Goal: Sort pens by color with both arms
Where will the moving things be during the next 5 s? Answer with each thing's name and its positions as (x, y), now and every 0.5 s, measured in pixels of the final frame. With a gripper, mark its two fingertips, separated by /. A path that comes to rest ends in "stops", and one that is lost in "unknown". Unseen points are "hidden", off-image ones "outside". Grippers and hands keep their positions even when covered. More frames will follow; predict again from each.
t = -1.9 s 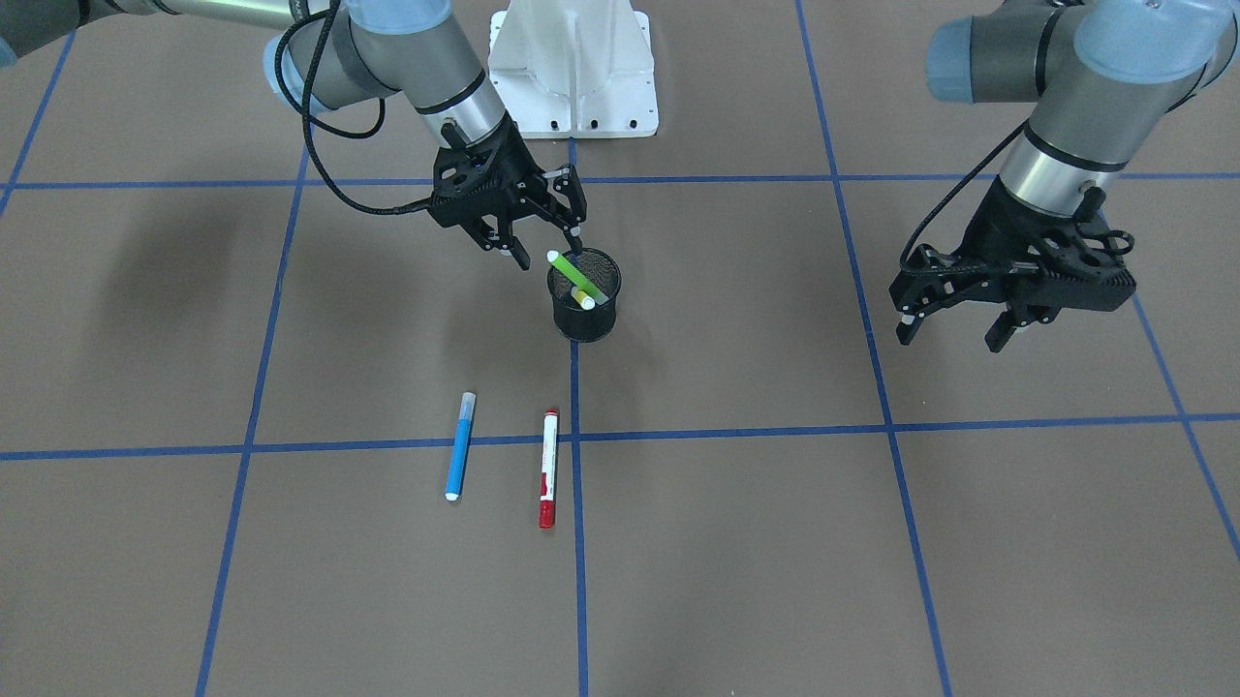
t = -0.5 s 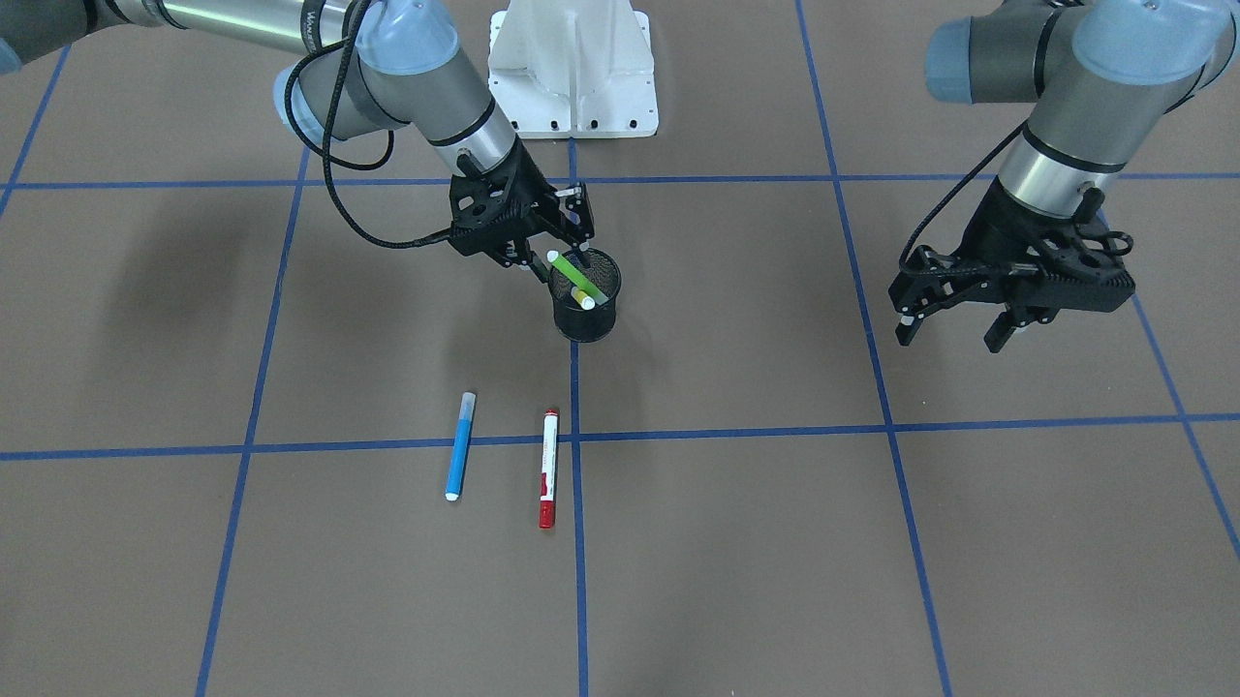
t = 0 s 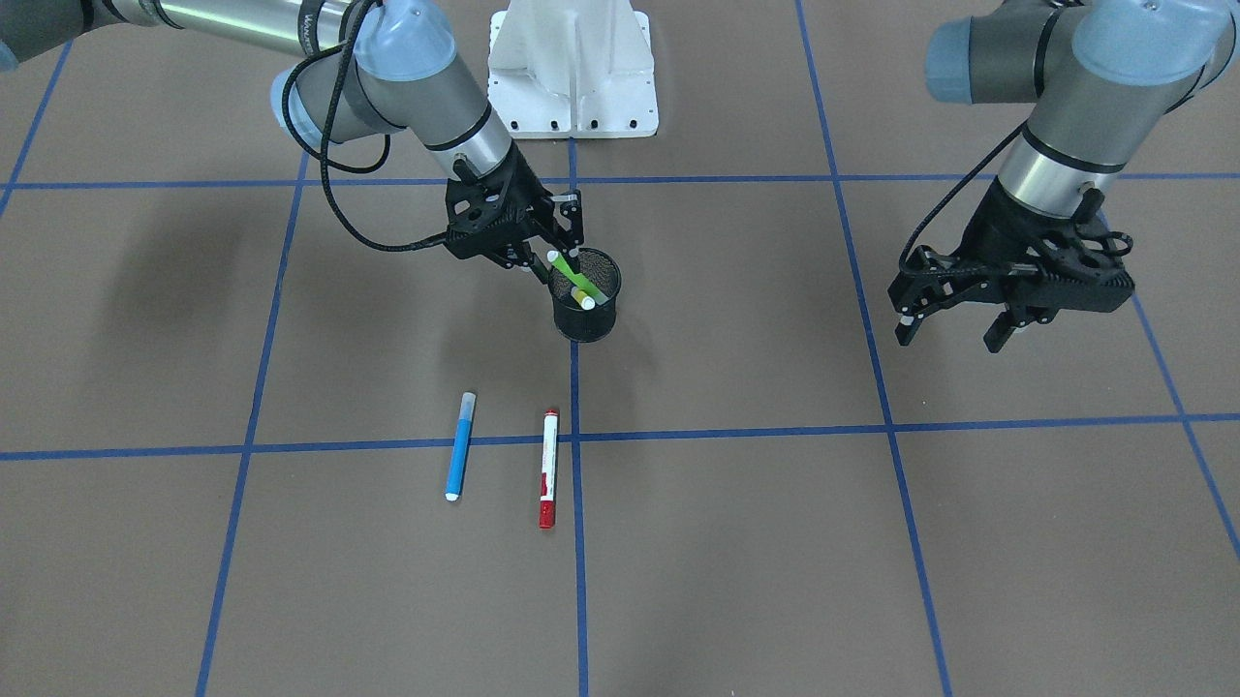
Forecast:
green highlighter pen: (581, 281) (581, 280) (581, 279) (581, 278) (580, 275) (570, 262) (561, 250) (562, 271) (583, 339) (617, 422) (622, 452)
robot's right gripper: (580, 271)/(547, 281) (564, 272)/(564, 272) (578, 265)/(554, 273) (585, 260)/(541, 274) (573, 261)/(560, 265) (568, 250)/(555, 255) (553, 212)/(540, 217) (543, 228)/(529, 233) (580, 311)/(564, 313) (632, 394)/(618, 392) (631, 422)/(617, 419)

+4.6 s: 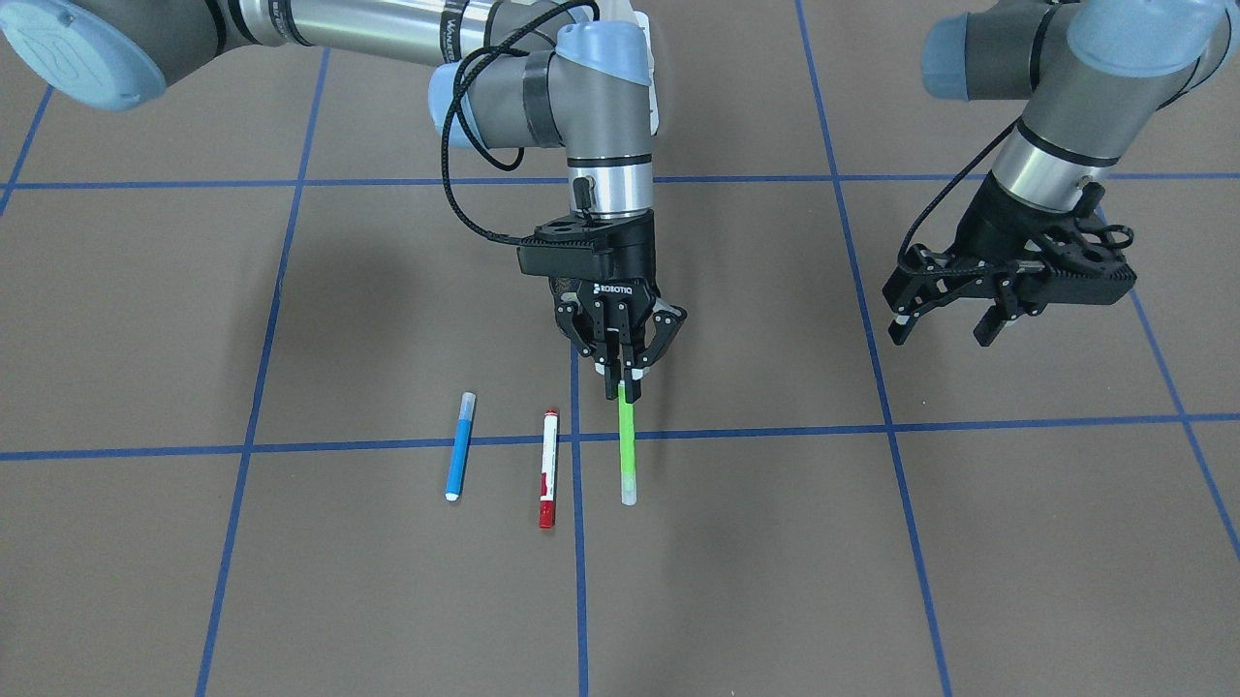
robot's left gripper: (974, 342)/(895, 340) (974, 340)/(894, 337) (973, 340)/(894, 338) (974, 341)/(895, 338) (973, 341)/(894, 338) (974, 340)/(895, 338) (975, 340)/(895, 338) (974, 341)/(895, 338) (973, 341)/(894, 339) (951, 333)/(876, 336) (838, 288)/(769, 295)
robot's right gripper: (631, 404)/(617, 401) (629, 426)/(614, 423) (626, 428)/(611, 425) (632, 432)/(617, 430) (637, 432)/(622, 430) (637, 431)/(622, 429) (637, 430)/(622, 428) (650, 425)/(620, 421) (686, 356)/(643, 359) (577, 292)/(523, 300) (467, 289)/(382, 299)

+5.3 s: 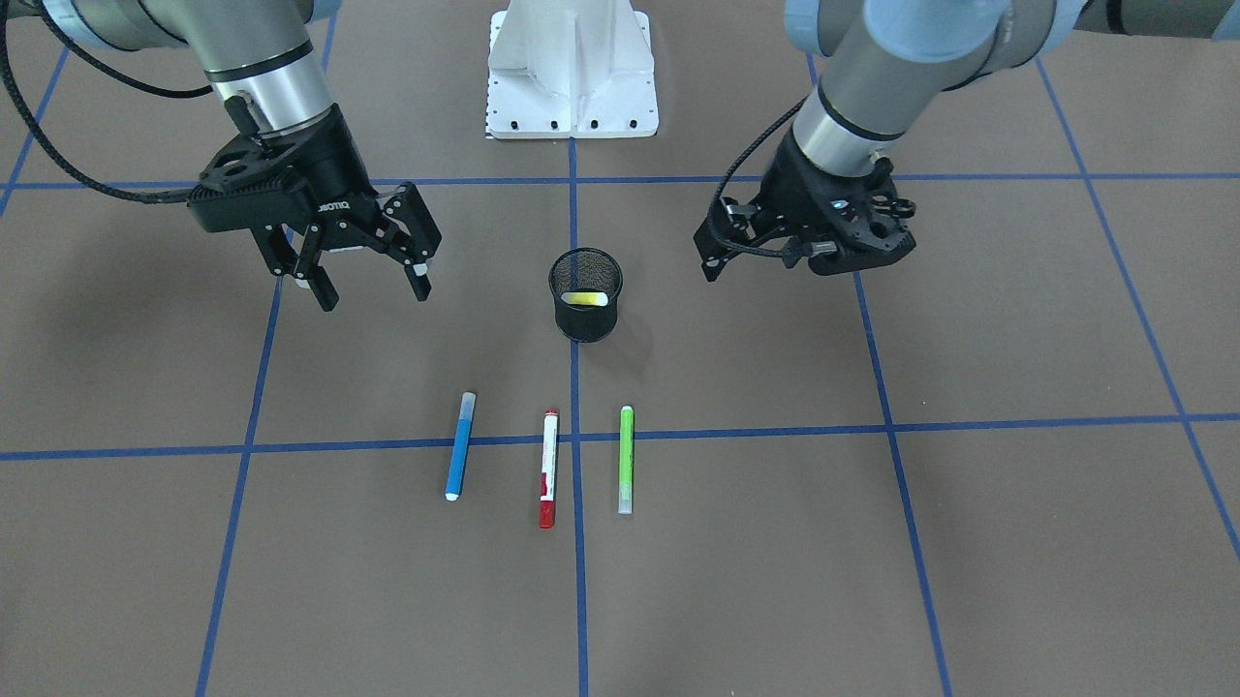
robot's left gripper: (763, 261)/(691, 274) (677, 280)/(604, 296) (656, 278)/(591, 289) (646, 293)/(587, 303) (626, 285)/(577, 296) (618, 289)/(573, 298) (616, 294)/(573, 303) (614, 295)/(577, 303) (606, 295)/(583, 300) (595, 290)/(582, 293) (613, 250)/(599, 251)
robot's right gripper: (410, 302)/(324, 311) (370, 312)/(284, 321) (355, 316)/(271, 327) stops

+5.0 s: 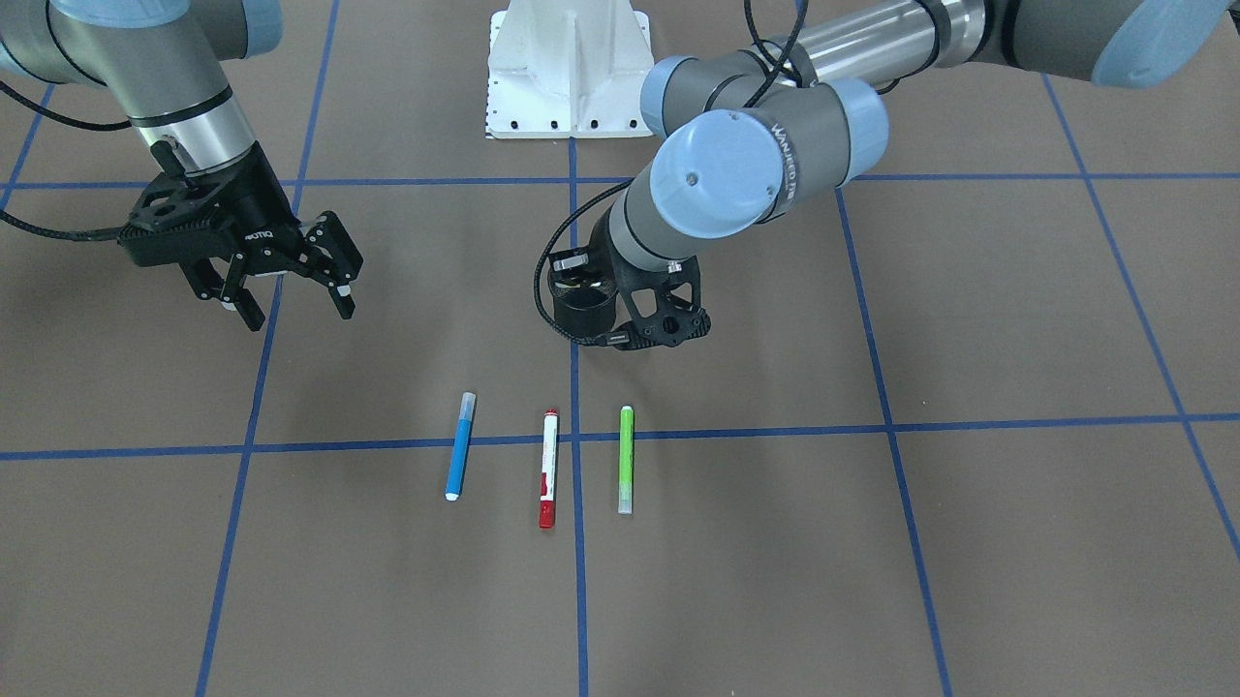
yellow highlighter pen: hidden (645, 277) (679, 353) (715, 436) (711, 462) (708, 487) (711, 493) (715, 499) (706, 500) (679, 489) (651, 479)
robot's left gripper: (616, 246)/(602, 248) (684, 264)/(668, 265) (730, 358)/(714, 359) (739, 393)/(724, 394) (742, 433)/(728, 436) (710, 442)/(696, 443) (689, 454)/(675, 453) (713, 465)/(699, 464) (735, 464)/(721, 463) (730, 456)/(710, 454) (749, 438)/(676, 431)
robot's right gripper: (348, 316)/(264, 327) (340, 312)/(256, 323) (325, 310)/(241, 320) (303, 314)/(219, 320) (291, 317)/(208, 321) stops

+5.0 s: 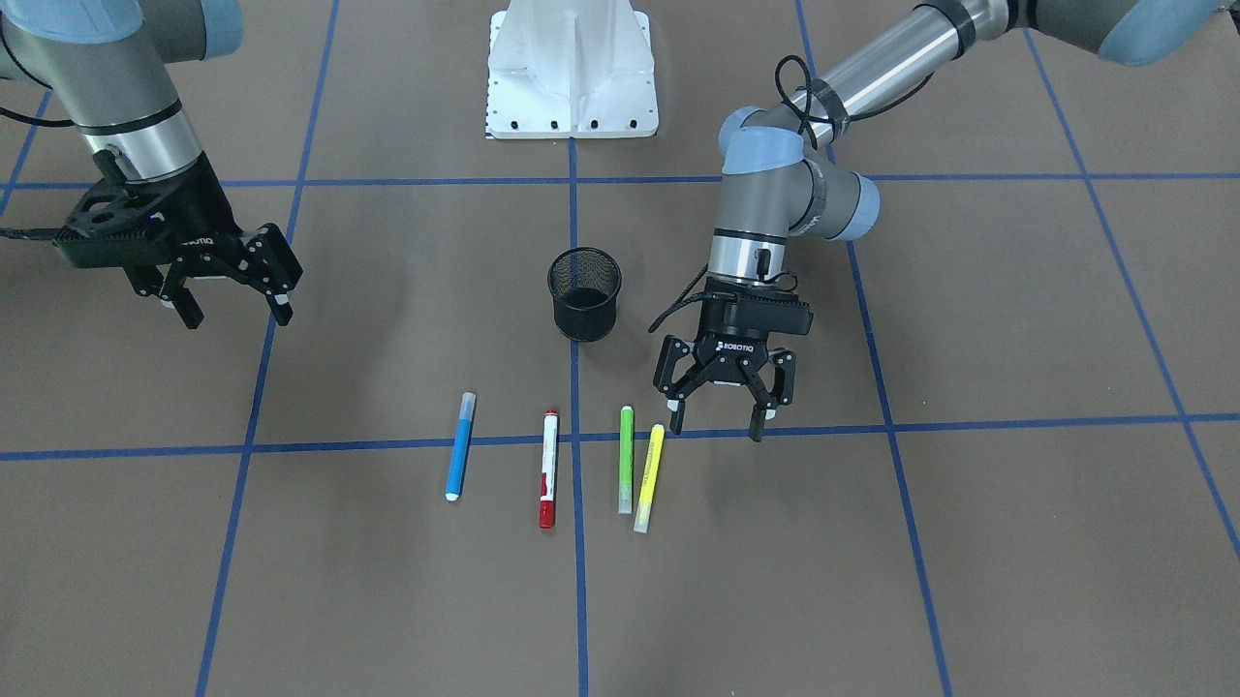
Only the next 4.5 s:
robot's left gripper: (748, 436)/(675, 429) (764, 427)/(691, 418) (902, 436)/(823, 427) (1099, 401)/(1011, 396) (1177, 328)/(1099, 321) (1214, 296)/(1145, 290) (1230, 297)/(1159, 294) (1238, 294)/(1170, 297) outside/(1203, 288) outside/(1219, 281)
robot's right gripper: (285, 323)/(202, 326) (278, 326)/(195, 329) (224, 347)/(133, 351) (94, 382)/outside outside outside outside outside outside outside

